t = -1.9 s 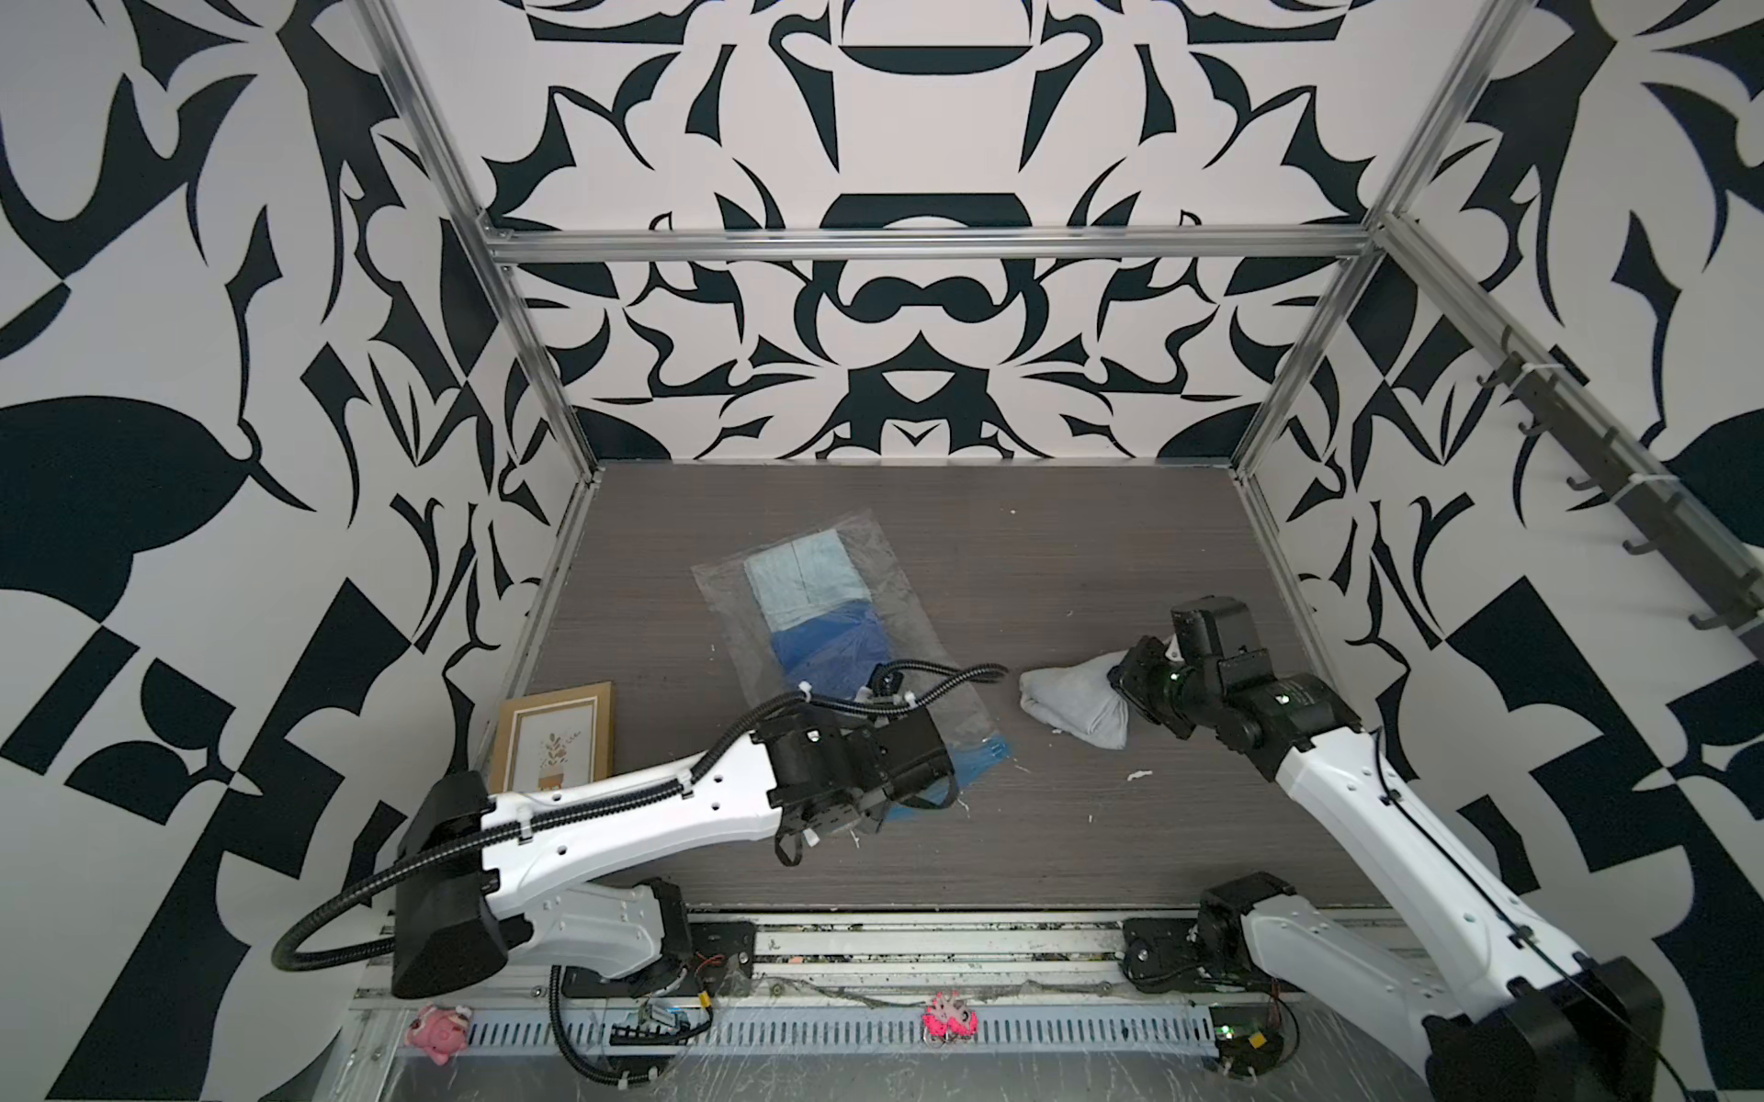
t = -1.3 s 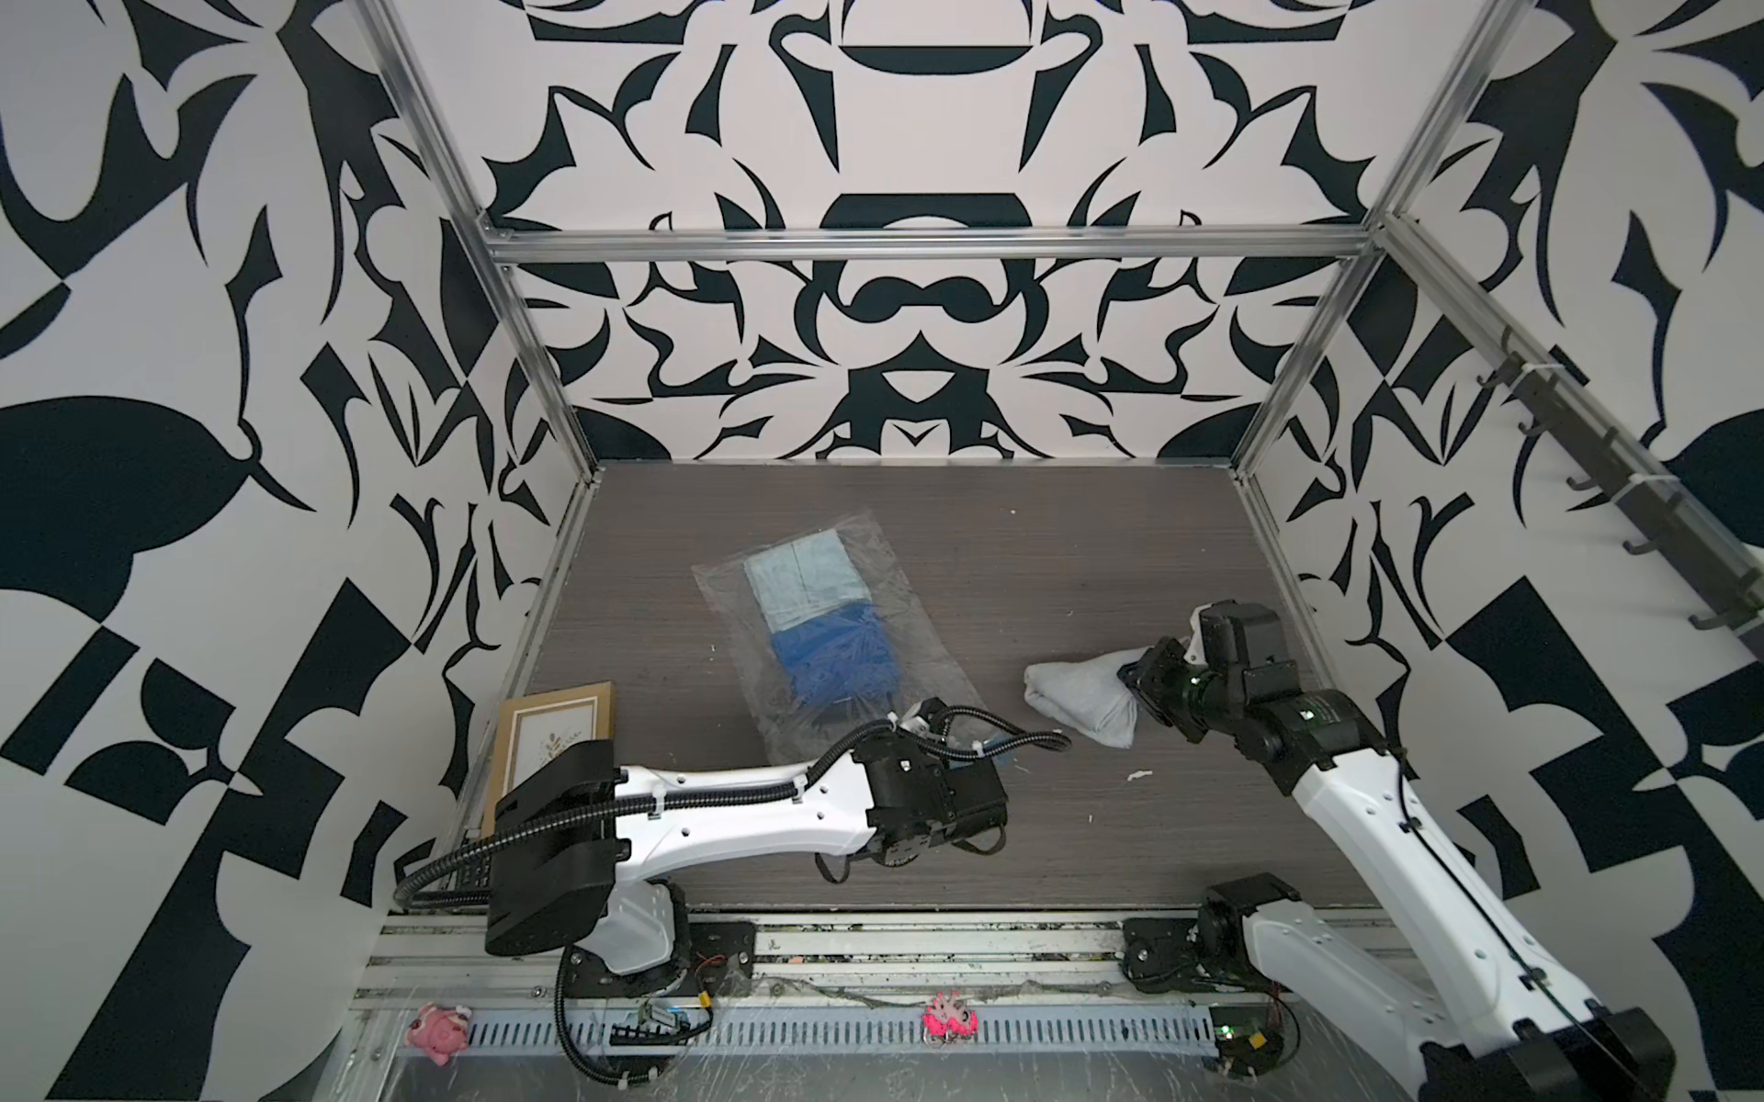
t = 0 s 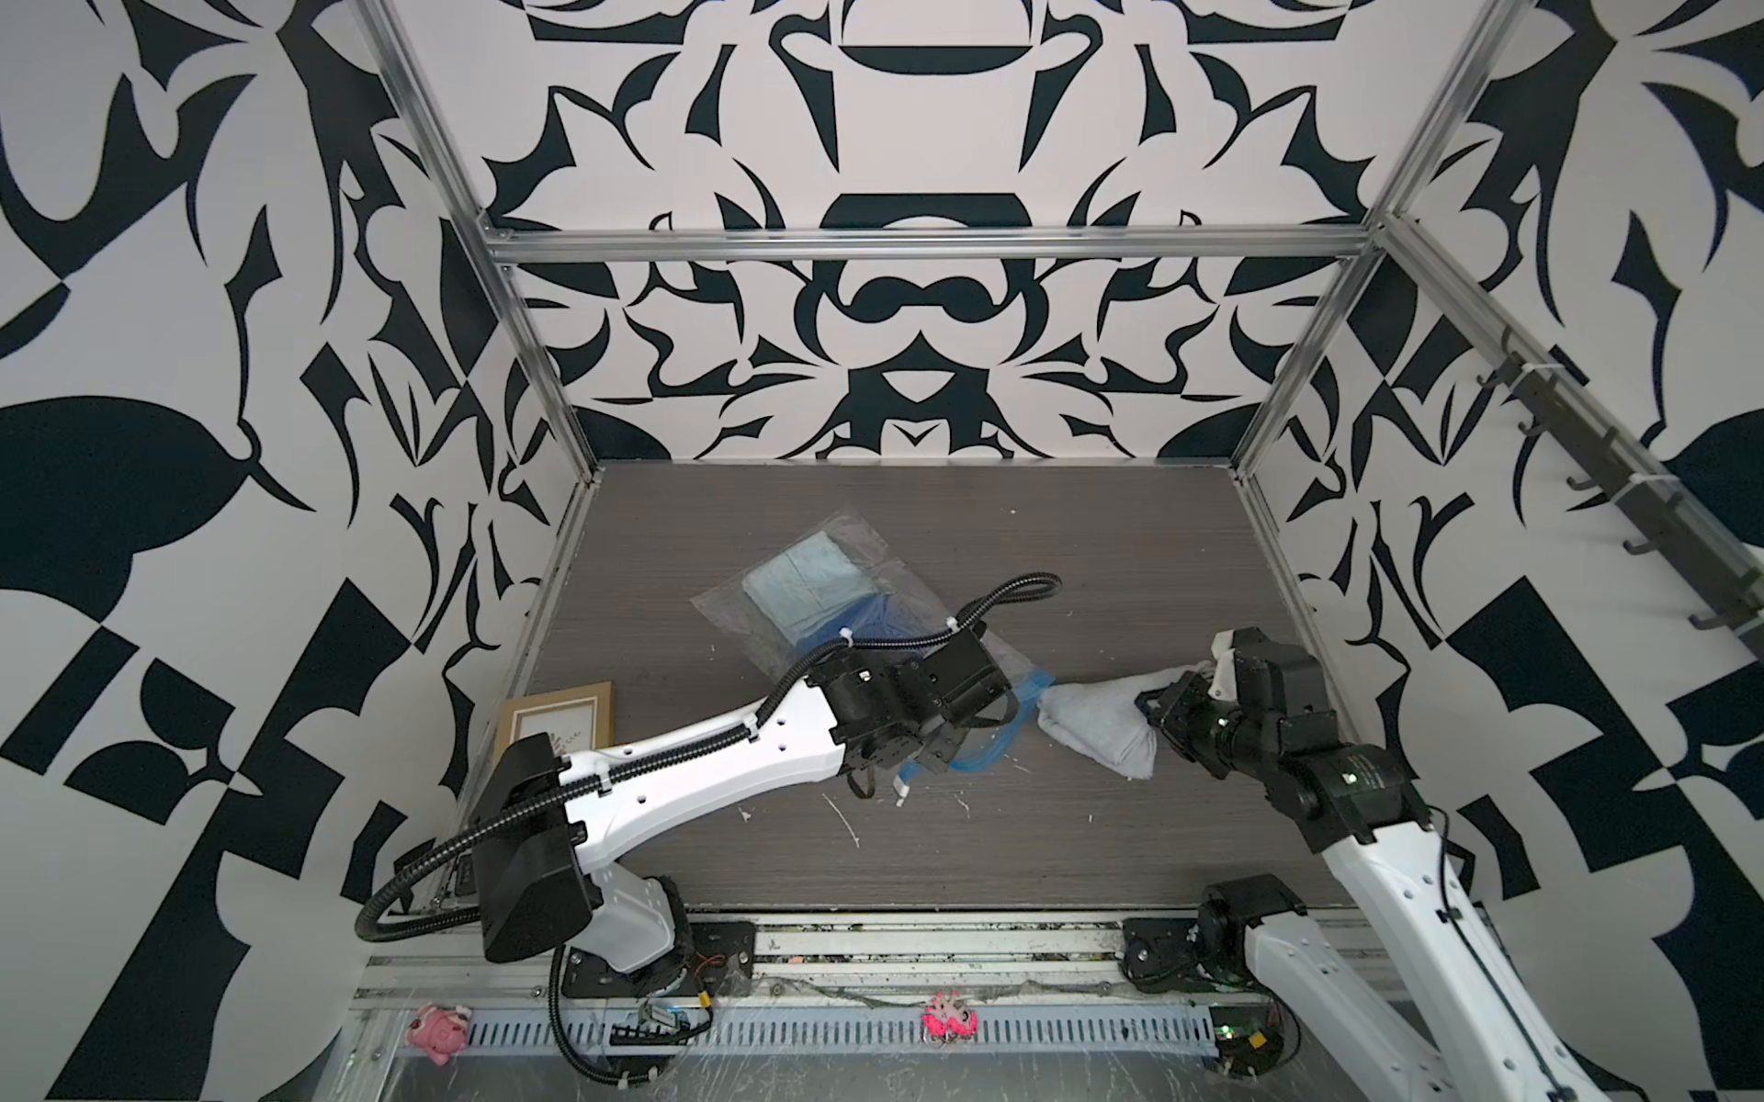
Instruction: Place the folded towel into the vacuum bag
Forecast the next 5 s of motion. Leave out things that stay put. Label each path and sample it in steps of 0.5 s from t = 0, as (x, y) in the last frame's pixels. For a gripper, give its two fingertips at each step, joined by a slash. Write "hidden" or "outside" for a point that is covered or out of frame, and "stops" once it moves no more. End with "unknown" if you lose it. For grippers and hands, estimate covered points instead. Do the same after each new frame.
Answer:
grey folded towel: (1108, 722) (1105, 744) (1098, 714) (1060, 702) (1053, 680) (1065, 674) (1072, 685) (1069, 683) (1070, 663) (1089, 715) (1097, 736)
clear vacuum bag with blue zip: (871, 650) (886, 639) (895, 636) (898, 636) (899, 635) (890, 627) (875, 617) (863, 609) stops
robot's left gripper: (928, 710)/(929, 710) (967, 682)/(968, 682) (992, 683)/(993, 684) (1000, 676)/(1001, 677) (999, 677)/(1000, 678) (954, 668)/(955, 669) (913, 646)/(914, 647) stops
robot's right gripper: (1137, 701)/(1141, 705) (1139, 723)/(1141, 728) (1136, 698)/(1138, 705) (1051, 690)/(1055, 695) (1032, 659)/(1035, 663) (1114, 649)/(1118, 653) (1123, 638)/(1128, 643) (1090, 654)/(1094, 659) (1093, 671)/(1101, 679) (1118, 754)/(1153, 797) (1112, 738)/(1148, 803)

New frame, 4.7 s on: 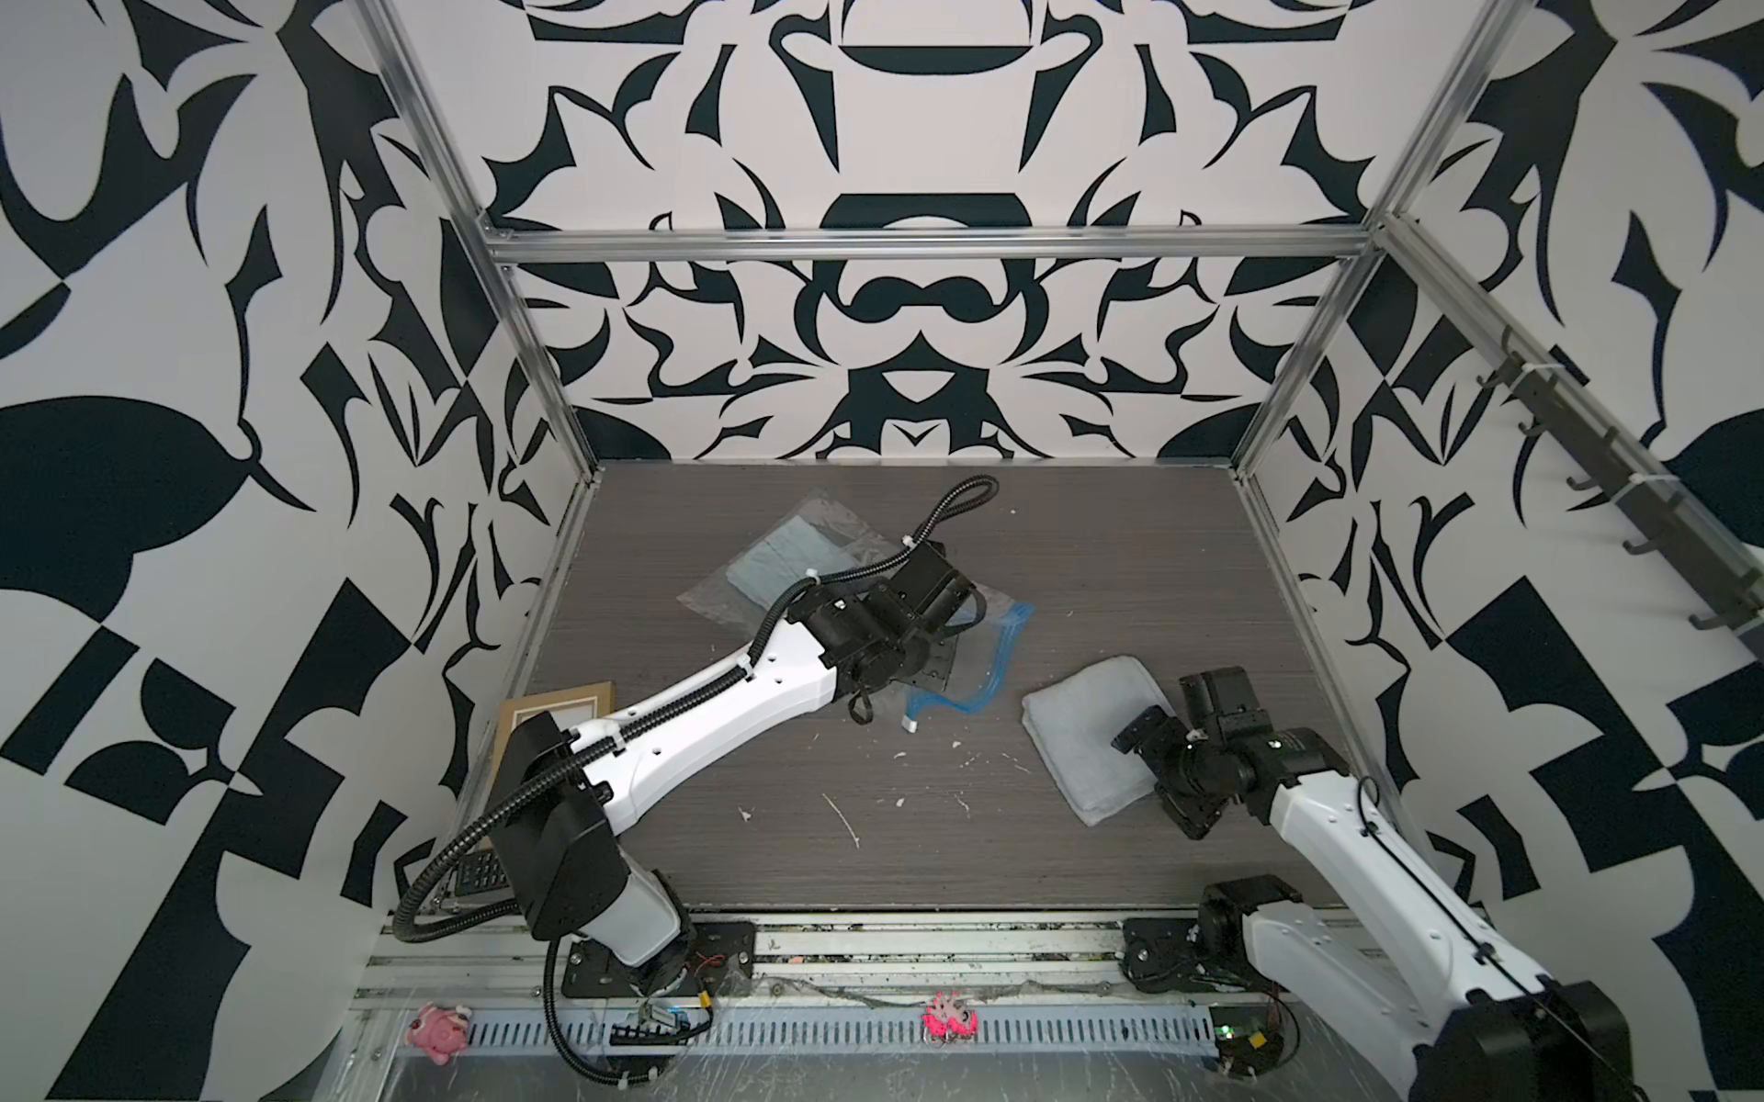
grey folded towel: (1097, 736) (1097, 736) (1097, 736) (1096, 733) (1095, 715) (1098, 670) (1087, 662) (1067, 664) (1050, 653) (1045, 634) (1020, 631)
robot's left gripper: (923, 649)/(924, 649) (926, 646)/(927, 647) (924, 648)/(925, 648) (919, 644)/(920, 644) (921, 645)/(922, 646) (934, 635)/(935, 635) (950, 625)/(951, 625) stops
robot's right gripper: (1113, 746)/(1154, 804) (1107, 738)/(1140, 806) (1111, 734)/(1137, 804) (1113, 741)/(1127, 781) (1114, 736)/(1117, 743) (1119, 646)/(1122, 651) (1100, 658)/(1101, 665) (1089, 645)/(1090, 652) (1063, 631)/(1065, 638) (1062, 615)/(1064, 622) (1007, 608)/(1008, 615)

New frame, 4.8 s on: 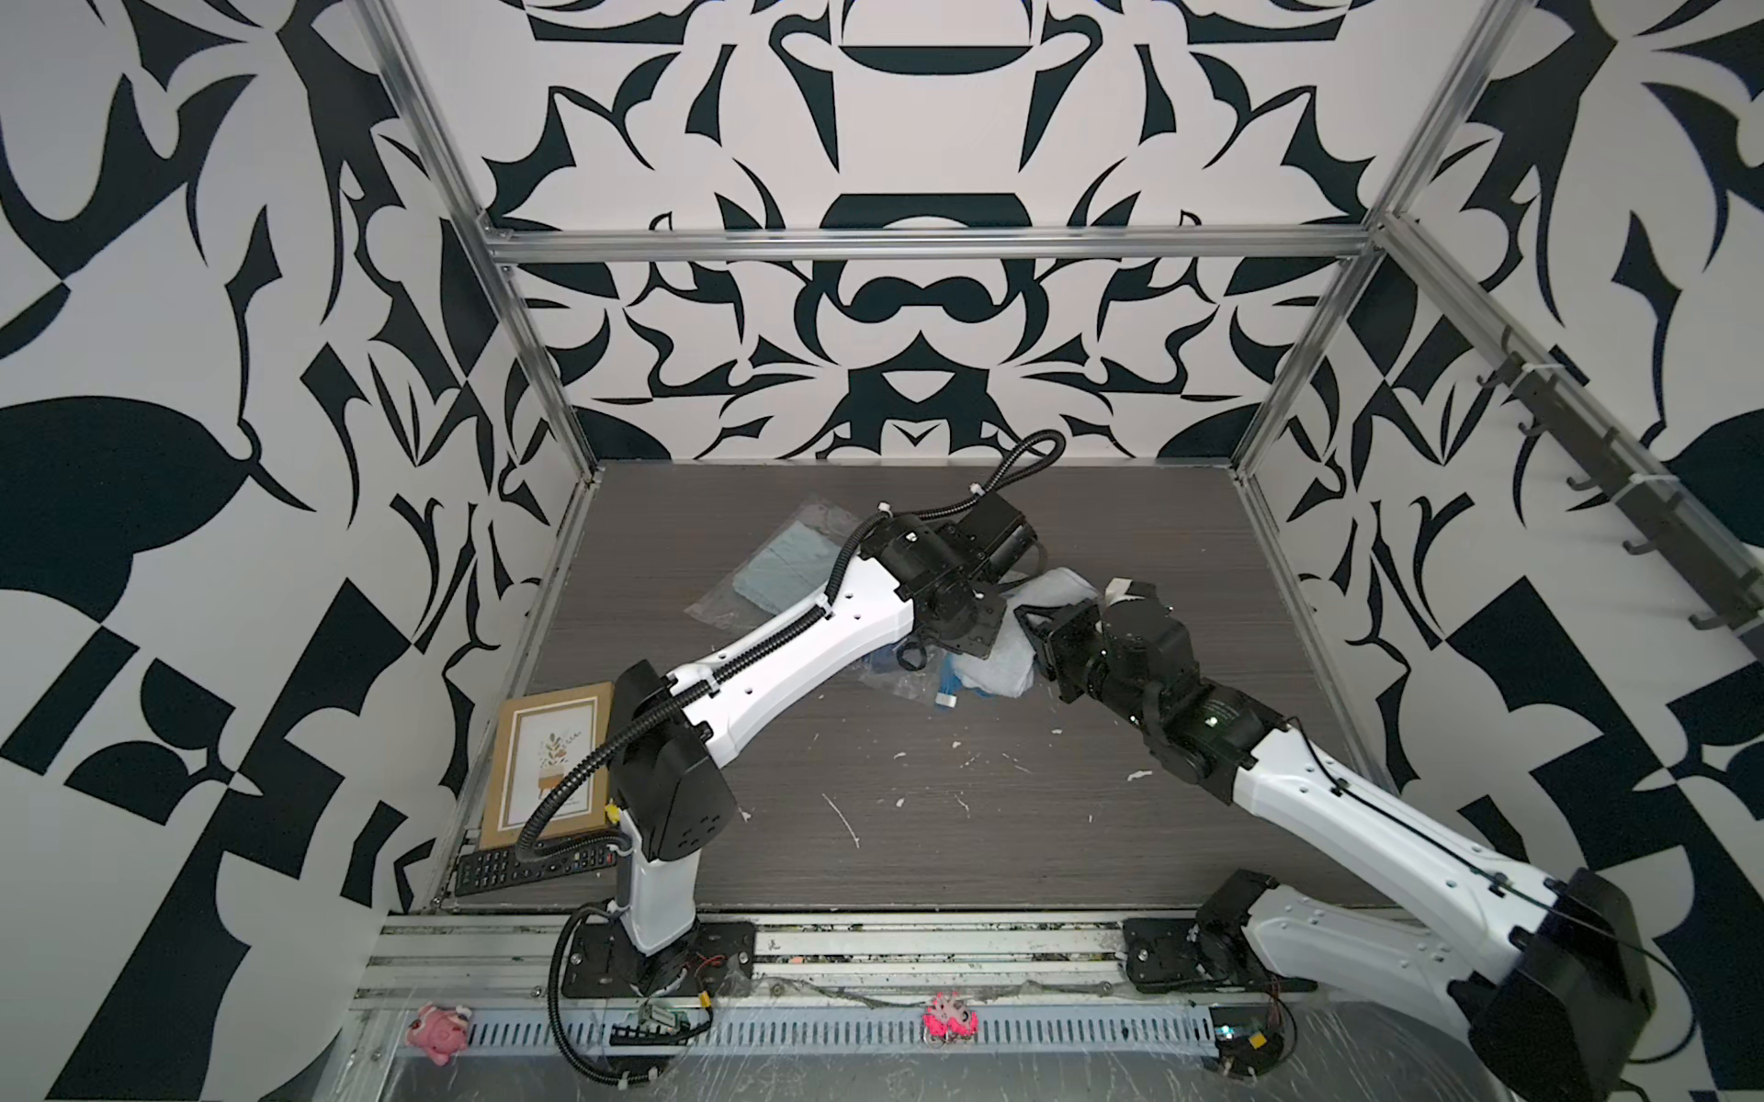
grey folded towel: (1020, 631) (1020, 631) (1025, 612) (1021, 606) (1000, 609) (987, 618) (984, 620) (992, 621) (992, 624) (992, 628) (981, 647)
light blue folded towel: (791, 573) (791, 573) (794, 581) (791, 591) (781, 604) (775, 606) stops
robot's right gripper: (1018, 614)/(1019, 620) (1013, 617)/(1014, 623) (1021, 592)/(1022, 598) (1016, 582)/(1017, 588) (992, 603)/(994, 609) (975, 617)/(976, 622) (975, 619)/(978, 625) (978, 612)/(981, 620) (988, 622)/(1007, 653) (1095, 577)/(1124, 612) (1051, 612)/(1085, 632)

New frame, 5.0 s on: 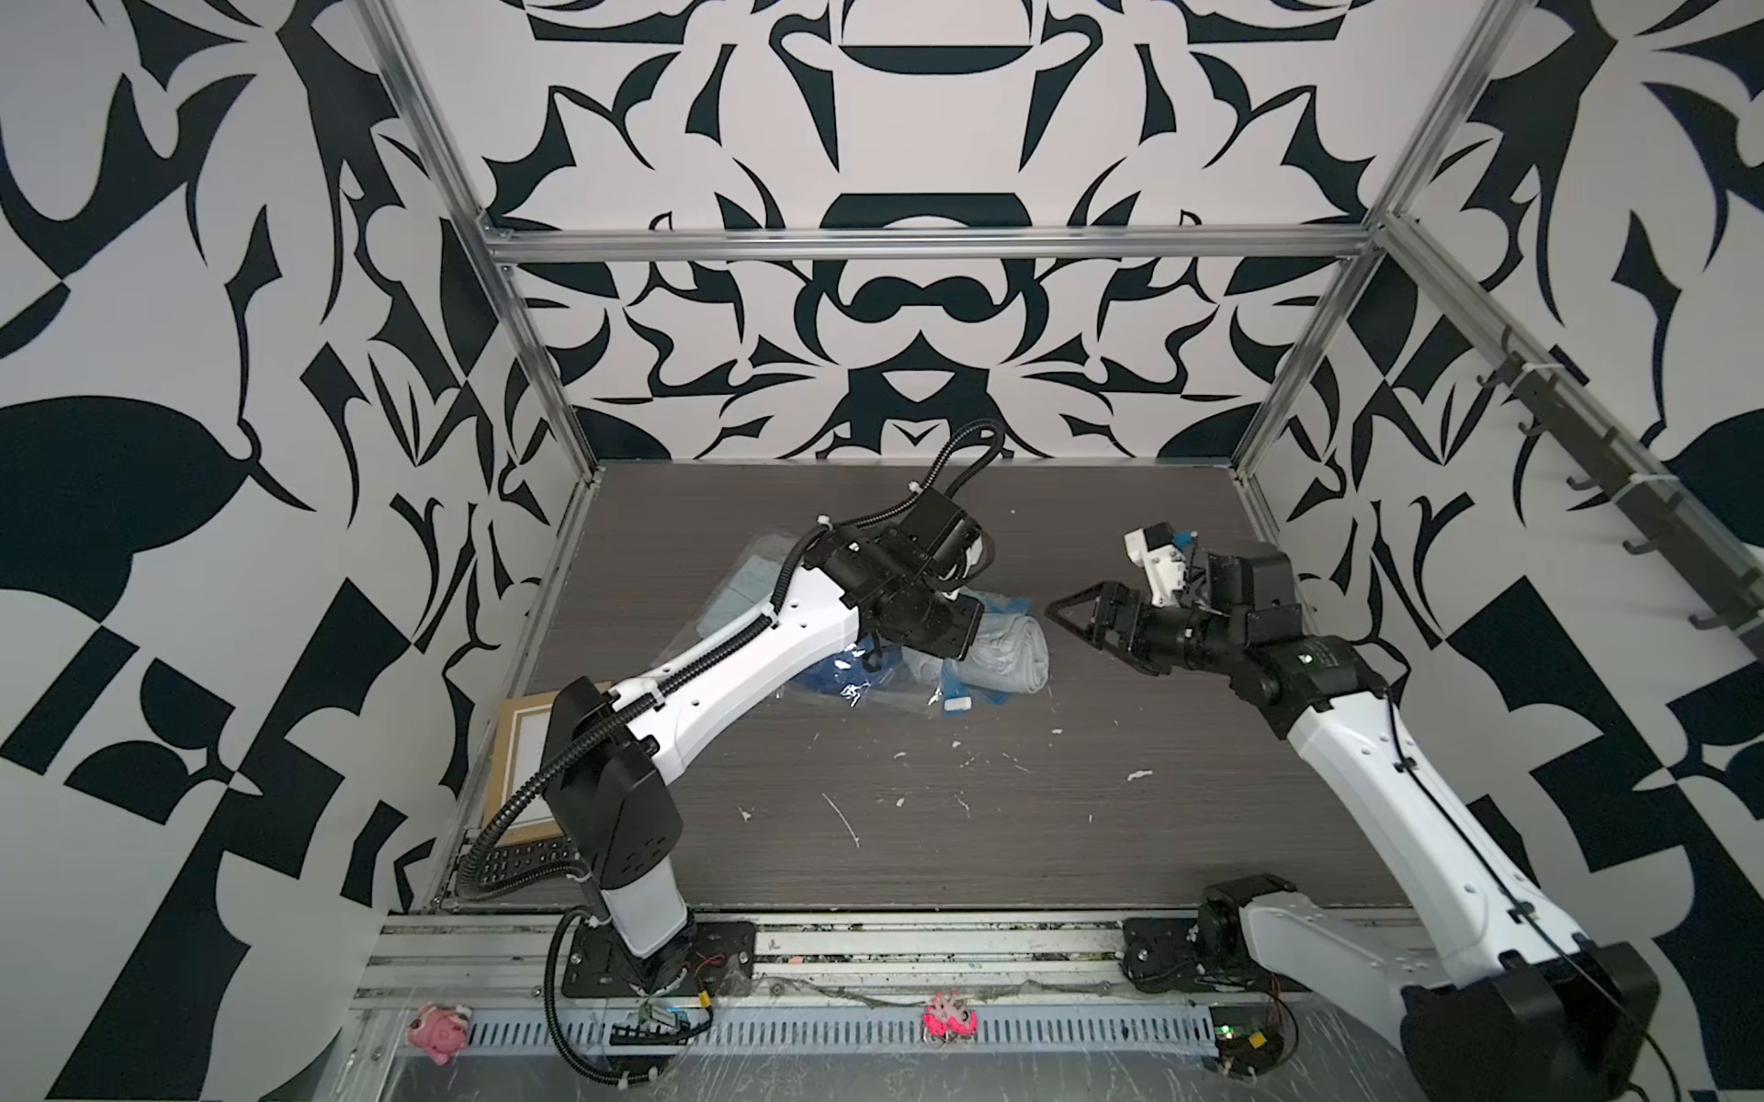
clear vacuum bag with blue zip: (865, 623) (865, 623) (865, 623) (865, 623) (867, 621) (868, 620) (868, 620) (872, 620) (878, 620) (889, 622) (911, 625)
dark blue folded towel: (841, 645) (841, 645) (841, 645) (841, 645) (842, 645) (843, 645) (843, 645) (848, 645) (853, 647) (865, 649) (884, 652)
robot's right gripper: (1051, 612)/(1085, 632) (1037, 625)/(1069, 643) (990, 630)/(1018, 646) (997, 646)/(1033, 660) (984, 664)/(1023, 674) (1004, 661)/(1053, 665) (992, 654)/(1037, 658) (1008, 649)/(1053, 655) (998, 659)/(1033, 663) (1019, 667)/(1028, 667) (1042, 658)/(1051, 659)

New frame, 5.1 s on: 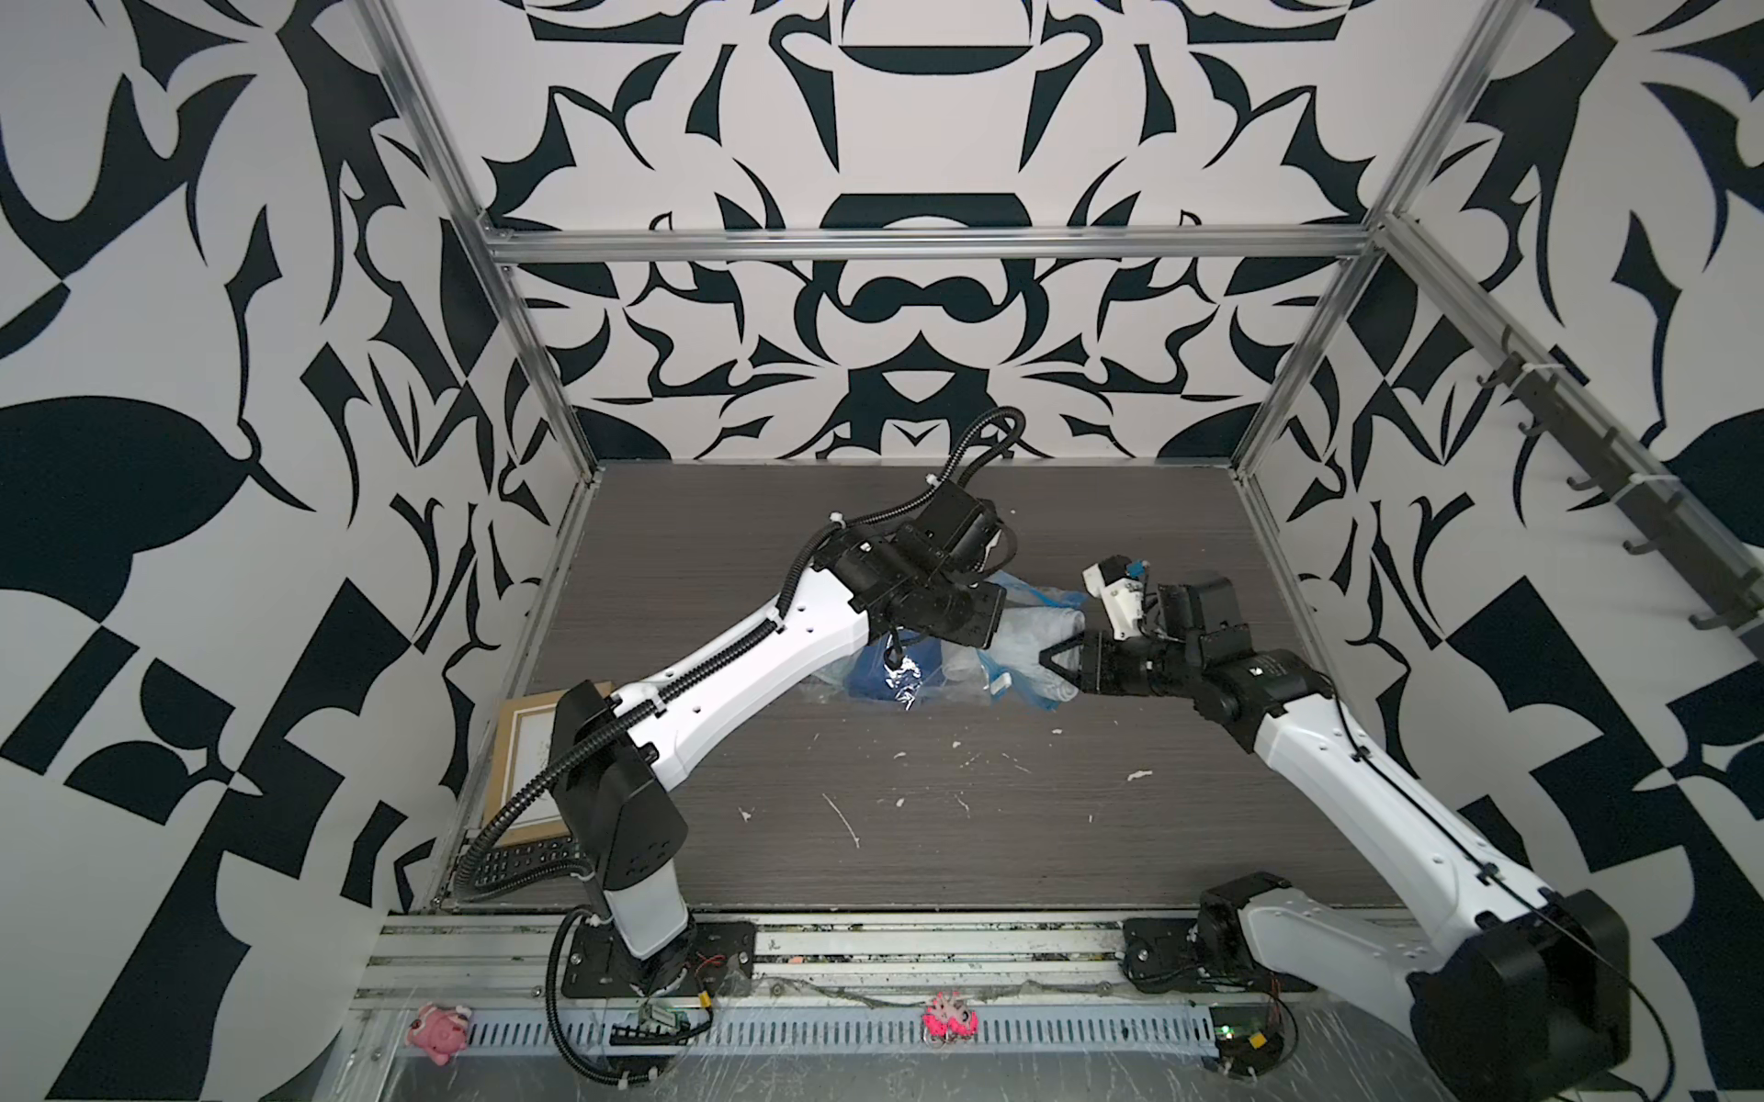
grey folded towel: (1014, 647) (1013, 644) (1014, 643) (1008, 642) (1005, 632) (1002, 623) (995, 617) (979, 617) (963, 617) (956, 638) (950, 660)
robot's right gripper: (1042, 659)/(1051, 660) (1036, 654)/(1054, 659) (1038, 649)/(1053, 651) (1026, 651)/(1037, 654) (1045, 608)/(1052, 614) (1042, 600)/(1048, 608) (1004, 610)/(1009, 617) (963, 617)/(966, 620) (962, 620)/(965, 621) (984, 618)/(1011, 632) (1061, 568)/(1096, 595)

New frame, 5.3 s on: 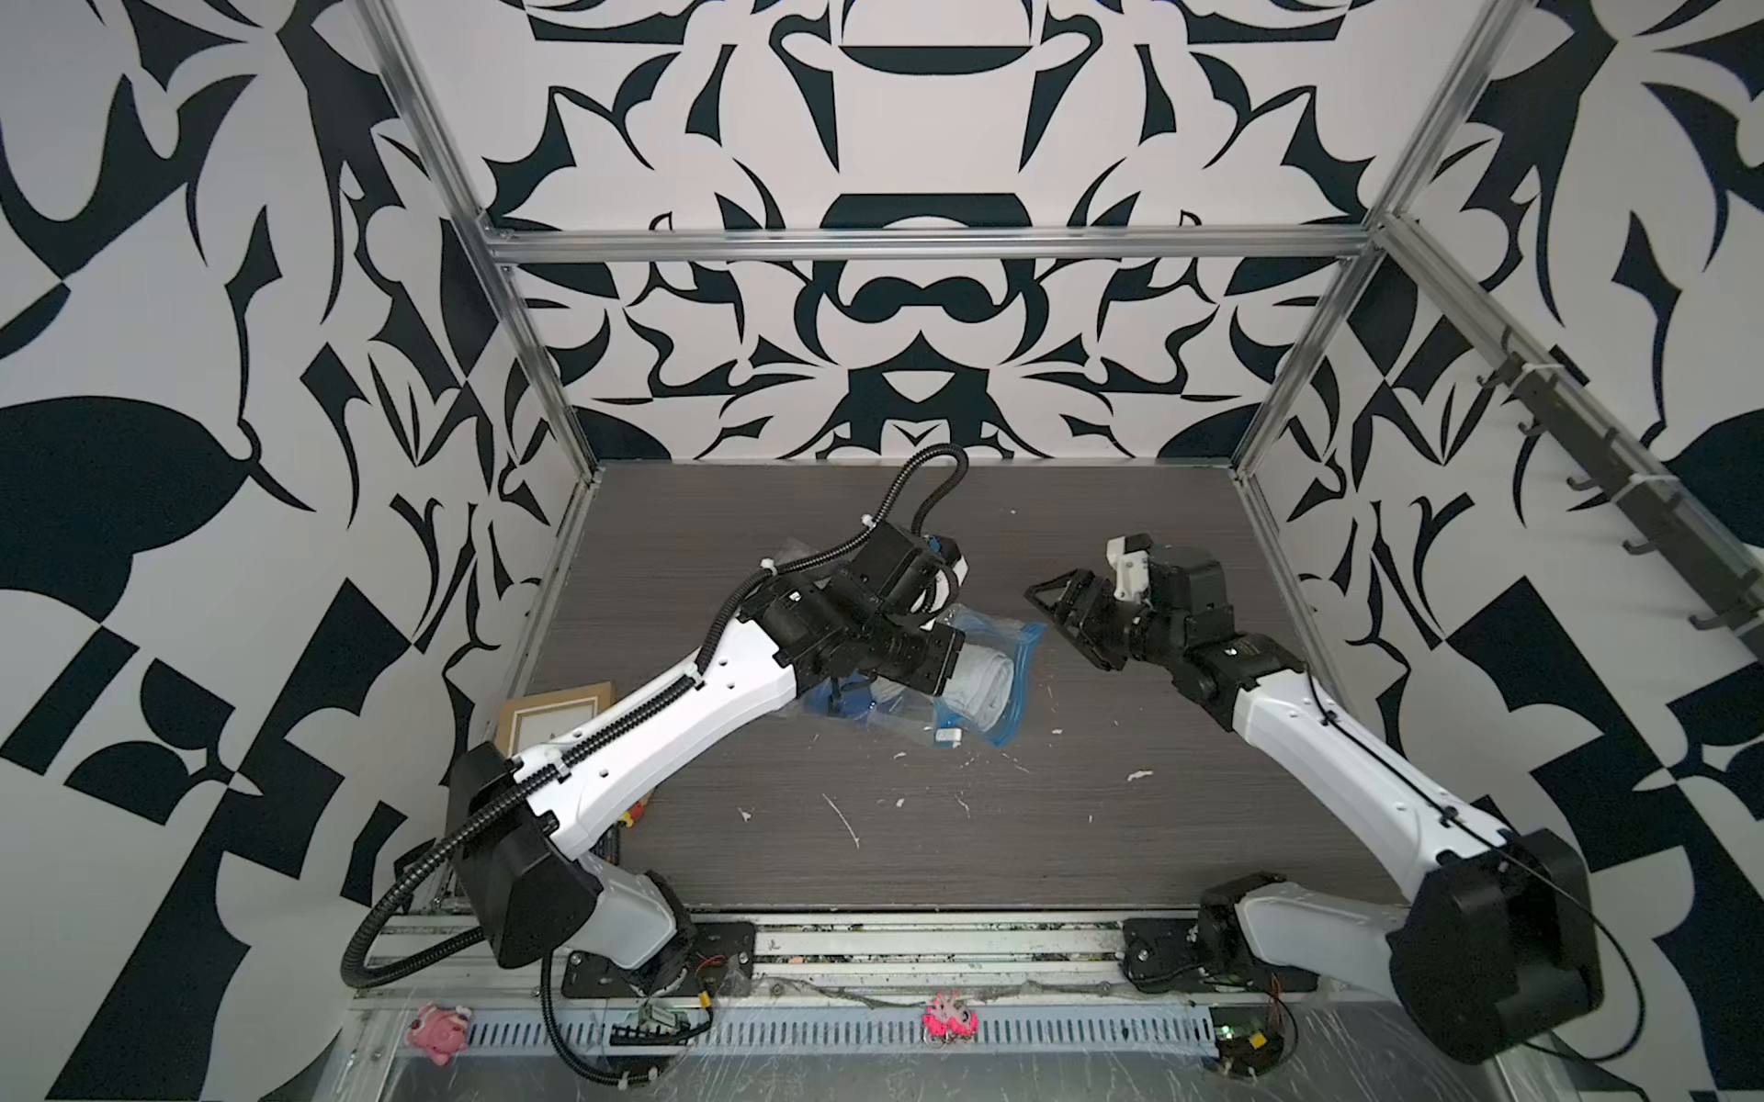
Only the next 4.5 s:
grey folded towel: (945, 675) (941, 672) (938, 662) (940, 623) (959, 623) (989, 636) (1001, 666) (1004, 688) (992, 696) (981, 699)
clear vacuum bag with blue zip: (890, 645) (889, 649) (893, 645) (921, 603) (934, 603) (954, 620) (965, 642) (968, 656) (961, 663) (950, 666)
light blue folded towel: hidden hidden (797, 603) (830, 590) (852, 592) (868, 581) (884, 575) (894, 573) stops
dark blue folded towel: (852, 664) hidden hidden (890, 598) (915, 601) (932, 612) (940, 623) stops
robot's left gripper: (951, 661)/(952, 662) (950, 664)/(951, 665) (915, 689)/(955, 709) (863, 703)/(924, 731) (832, 722)/(898, 725) (813, 713)/(867, 682) (827, 666)/(877, 632) (832, 645)/(867, 619) (844, 575)/(850, 571) (802, 590)/(840, 562)
robot's right gripper: (1029, 594)/(1055, 624) (1011, 619)/(1014, 623) (1012, 586)/(1013, 586) (1007, 497)/(1007, 497) (1013, 501)/(1013, 502) (1095, 576)/(1095, 577) (1119, 645)/(1119, 646) (1112, 691)/(1112, 692) (1095, 712)/(1096, 712) (1071, 714)/(1072, 715)

